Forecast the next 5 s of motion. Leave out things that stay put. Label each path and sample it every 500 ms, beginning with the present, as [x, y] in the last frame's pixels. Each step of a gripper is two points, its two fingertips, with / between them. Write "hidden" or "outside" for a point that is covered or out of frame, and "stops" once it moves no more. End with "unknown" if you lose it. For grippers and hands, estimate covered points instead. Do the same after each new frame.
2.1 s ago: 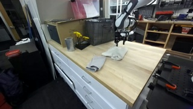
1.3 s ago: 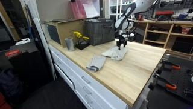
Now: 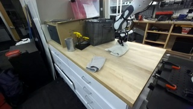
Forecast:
off-white cloth: [118, 49] [118, 49] [117, 49] [116, 50] [116, 50] [115, 50] stops
gripper: [124, 46]/[123, 46] [123, 44]/[122, 44] [119, 44]/[118, 45] [115, 47]/[115, 48] [113, 50]/[111, 52] [114, 49]/[109, 52] [116, 42]/[110, 44] [121, 45]/[113, 46] [119, 50]/[112, 51] [120, 53]/[112, 54] [119, 53]/[112, 54]

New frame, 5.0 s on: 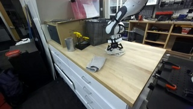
off-white cloth: [115, 51] [110, 52] [104, 52] [99, 52] [97, 52] stops
gripper: [119, 53]/[112, 54] [115, 52]/[107, 54] [108, 51]/[101, 53] [103, 52]/[96, 54] [98, 52]/[92, 55] [105, 45]/[99, 48] [119, 41]/[113, 45] [127, 40]/[121, 44] [125, 40]/[119, 43] [129, 38]/[123, 40] [132, 33]/[127, 34]

